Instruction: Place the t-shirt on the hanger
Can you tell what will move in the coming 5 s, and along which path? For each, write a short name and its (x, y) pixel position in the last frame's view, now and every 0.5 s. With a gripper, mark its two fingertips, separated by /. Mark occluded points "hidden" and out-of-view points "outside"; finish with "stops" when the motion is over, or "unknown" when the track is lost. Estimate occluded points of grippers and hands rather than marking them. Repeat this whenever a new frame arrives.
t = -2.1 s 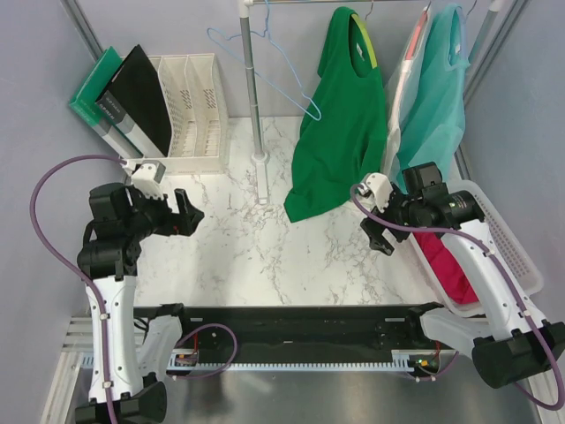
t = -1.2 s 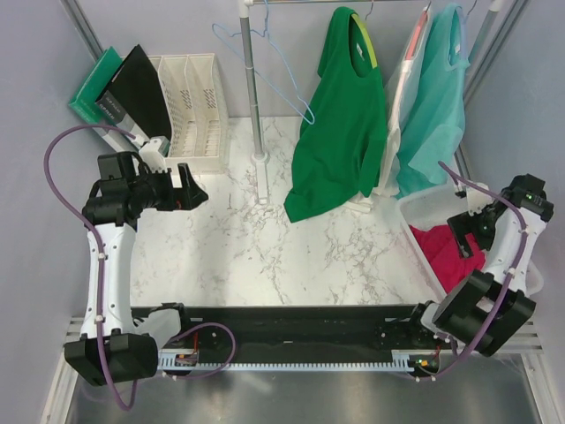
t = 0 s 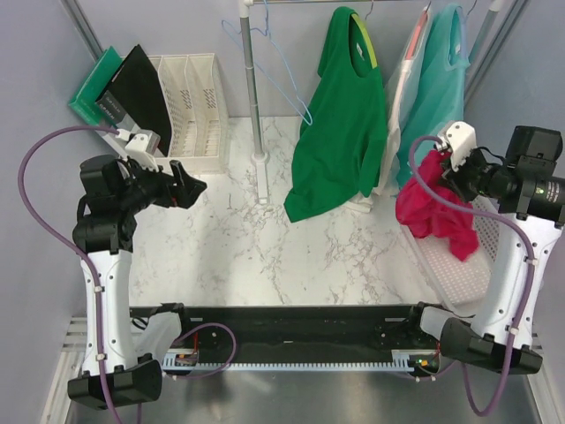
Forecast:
red t-shirt: (437, 205) (371, 181) (323, 222) (285, 256) (290, 259) (292, 260) (292, 248) (292, 246) (294, 253) stops
robot's left gripper: (177, 178)/(205, 183) (174, 166)/(202, 171) (176, 162)/(203, 168) (193, 199)/(213, 219) (241, 236)/(247, 260) (251, 246)/(251, 247) (256, 166)/(256, 166) (217, 265)/(215, 279) (244, 239)/(245, 255) (236, 269)/(236, 285) (234, 272)/(235, 285)
robot's right gripper: (441, 178)/(441, 178) (399, 121)/(399, 121) (269, 190)/(269, 190) (309, 243)/(318, 222) (326, 254)/(337, 231) (330, 244)/(330, 244) (343, 196)/(343, 196) (346, 278)/(346, 249) (342, 276)/(344, 255) (328, 265)/(330, 252) (325, 256)/(325, 256)

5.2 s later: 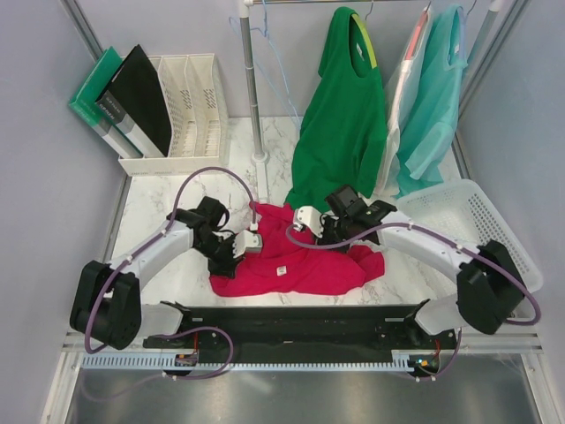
red t-shirt: (295, 257) (296, 255) (297, 254) (296, 225) (289, 185) (277, 162) (280, 192) (284, 220) (293, 243) (293, 251) (290, 253)
robot's left gripper: (234, 275)/(234, 277) (232, 266)/(234, 279) (237, 281)/(237, 281) (226, 177)/(226, 177) (188, 120)/(188, 120) (179, 62)/(179, 62) (182, 179)/(182, 179) (225, 176)/(225, 176) (218, 245)/(218, 245) (228, 261)/(228, 261) (223, 232)/(234, 257)
robot's right gripper: (326, 249)/(326, 249) (332, 241)/(332, 241) (334, 242)/(334, 242) (343, 160)/(343, 160) (400, 82)/(400, 82) (386, 43)/(386, 43) (388, 151)/(388, 151) (347, 170)/(347, 170) (362, 231)/(362, 231) (347, 256)/(347, 256) (338, 246)/(346, 218)

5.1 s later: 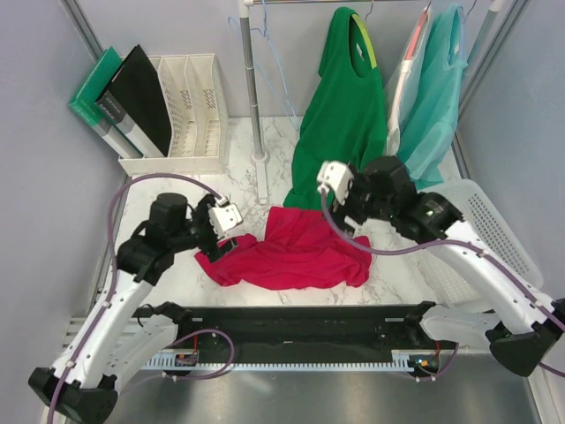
light blue wire hanger: (267, 64) (267, 64) (264, 58) (270, 36) (300, 36) (310, 129) (299, 216) (297, 232) (303, 249) (304, 243) (328, 232)
robot's left gripper: (223, 216)/(237, 243) (224, 188)/(242, 216) (222, 187)/(241, 216) (224, 186)/(242, 215) (225, 186)/(244, 214) (237, 195)/(253, 222) (248, 204)/(259, 234) (266, 234)/(266, 234) (271, 248)/(271, 248) (272, 248)/(272, 248) (262, 230)/(269, 250)
robot's right gripper: (329, 218)/(342, 190) (281, 98)/(311, 77) (284, 95)/(291, 91) (299, 73)/(299, 73) (325, 65)/(325, 65) (347, 140)/(347, 140) (352, 229)/(352, 229) (344, 238)/(345, 233) (321, 240)/(324, 212) (316, 234)/(317, 220) (333, 224)/(333, 224)

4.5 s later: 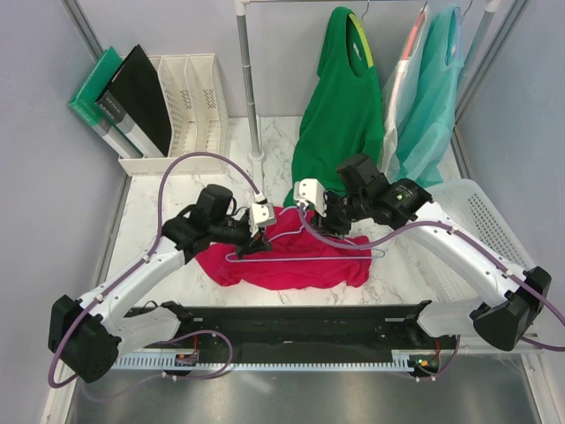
light blue wire hanger: (304, 243) (328, 232) (342, 242) (339, 212) (342, 237) (343, 242) (342, 242) (339, 244) (324, 244) (306, 244) (290, 247)
robot's left gripper: (272, 248)/(272, 248) (262, 230)/(269, 250) (249, 226)/(259, 250) (249, 228)/(258, 252) (249, 229)/(259, 252) (249, 229)/(258, 253) (249, 231)/(258, 255) (249, 231)/(258, 255) (249, 231)/(258, 255) (247, 232)/(256, 256) (235, 224)/(247, 246)
robot's right gripper: (316, 234)/(317, 220) (334, 224)/(334, 224) (349, 236)/(349, 236) (348, 204)/(348, 204) (349, 229)/(349, 229) (348, 230)/(348, 230) (351, 227)/(351, 227) (348, 234)/(348, 234) (330, 231)/(330, 231) (307, 233)/(307, 233) (292, 236)/(292, 236)

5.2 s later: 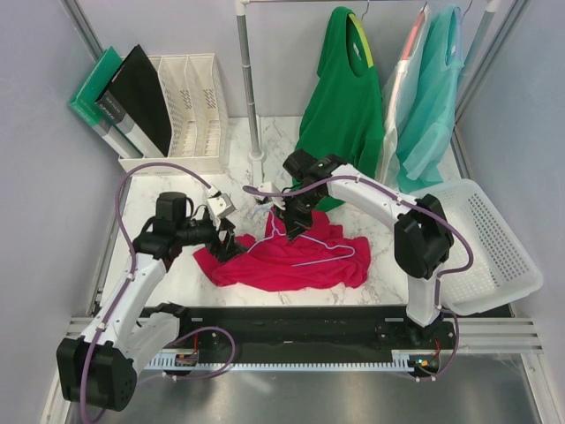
light blue wire hanger: (285, 248) (279, 254) (280, 254) (280, 253) (271, 249) (268, 244) (263, 242) (260, 252) (258, 263) (258, 264) (256, 258)
robot's left gripper: (235, 227)/(247, 248) (235, 242)/(242, 258) (235, 255)/(238, 268) (240, 258)/(240, 258) (254, 233)/(254, 233) (244, 221)/(249, 241) (256, 230)/(258, 241) (257, 245)/(257, 245) (256, 253)/(256, 253) stops
robot's right gripper: (288, 239)/(288, 239) (285, 247)/(285, 247) (286, 245)/(286, 245) (286, 246)/(286, 246) (277, 240)/(277, 240) (277, 234)/(277, 234) (270, 231)/(270, 231) (278, 229)/(279, 213) (304, 245)/(308, 232) (315, 265)/(316, 252) (323, 259)/(323, 259)

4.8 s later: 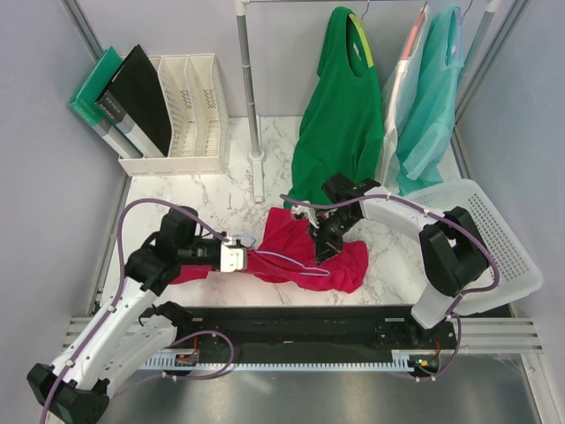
light blue wire hanger: (257, 261) (255, 250) (256, 250) (264, 251) (273, 246) (275, 245) (275, 243) (275, 242) (277, 240) (279, 238) (275, 226)
robot's left gripper: (254, 251)/(254, 251) (249, 241)/(249, 241) (249, 243)/(249, 243) (255, 242)/(255, 242) (271, 239)/(271, 239) (270, 239)/(270, 239) (271, 237)/(271, 237) (274, 237)/(274, 237) (246, 227)/(251, 246) (225, 233)/(230, 252) (255, 213)/(258, 233)
robot's right gripper: (316, 263)/(316, 263) (331, 254)/(331, 254) (335, 249)/(335, 249) (334, 243)/(334, 243) (319, 245)/(319, 245) (320, 242)/(320, 242) (320, 245)/(320, 243) (315, 243)/(315, 242) (319, 236)/(319, 236) (322, 234)/(322, 234) (316, 221)/(316, 221)

